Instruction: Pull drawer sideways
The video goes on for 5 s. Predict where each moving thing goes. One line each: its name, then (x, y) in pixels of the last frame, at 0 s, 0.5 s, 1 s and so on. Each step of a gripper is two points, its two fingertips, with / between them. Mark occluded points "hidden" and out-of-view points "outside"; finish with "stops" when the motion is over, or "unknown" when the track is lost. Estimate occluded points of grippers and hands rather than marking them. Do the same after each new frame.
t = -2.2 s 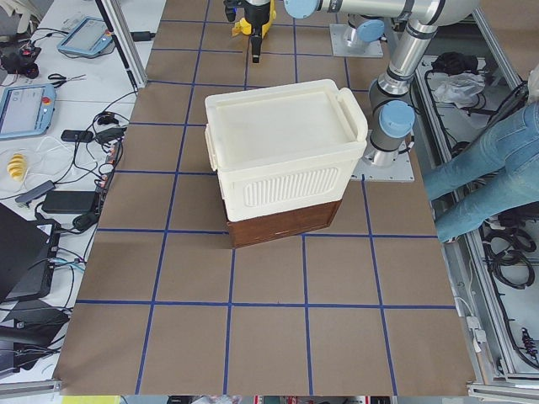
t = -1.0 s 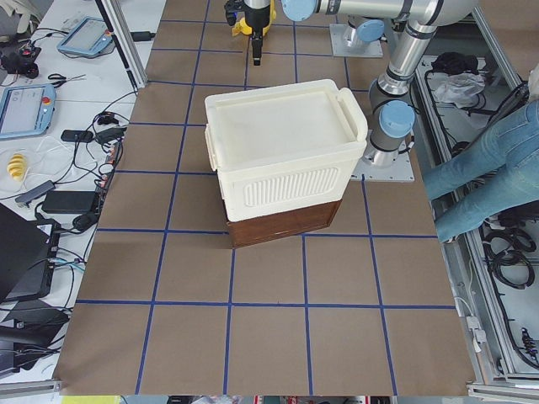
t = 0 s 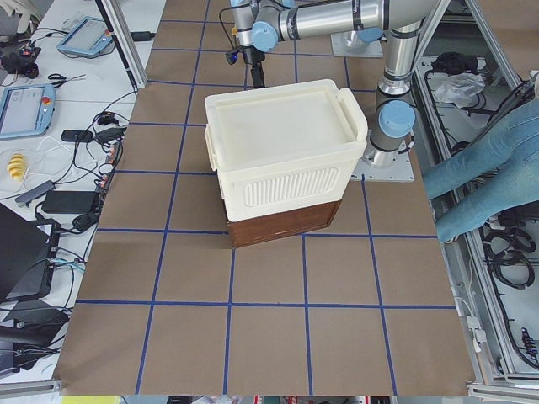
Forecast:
black robot gripper: (259, 94)/(263, 91) (259, 111)/(266, 108) (259, 127)/(269, 124) (258, 132)/(269, 130) (258, 136)/(269, 134) (257, 138)/(269, 136) (257, 140)/(269, 138) stops

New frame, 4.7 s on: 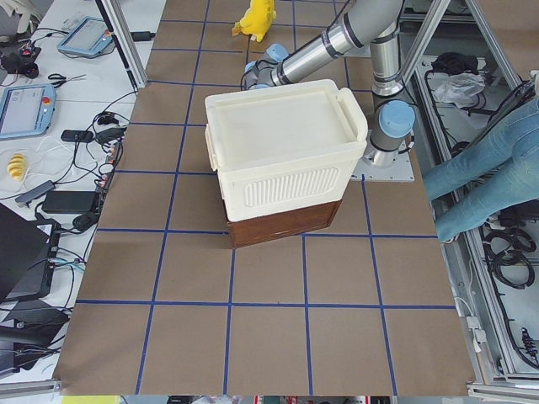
black robot gripper: (259, 141)/(265, 141) (259, 140)/(265, 139) (259, 139)/(265, 138) (259, 137)/(264, 136) (259, 135)/(264, 134) (260, 132)/(265, 131) (260, 129)/(265, 128) (260, 127)/(267, 126) (260, 126)/(268, 124) (259, 124)/(270, 122) (259, 113)/(270, 111)

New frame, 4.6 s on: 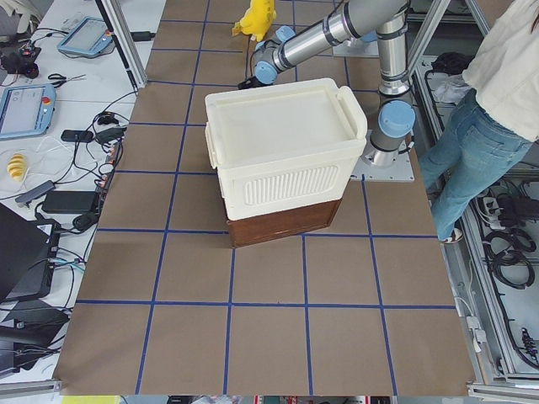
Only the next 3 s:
black robot gripper: (259, 124)/(270, 122) (259, 111)/(270, 109) (258, 98)/(269, 96) (258, 86)/(268, 84) (258, 78)/(265, 75) (259, 69)/(262, 66) (259, 62)/(260, 59)

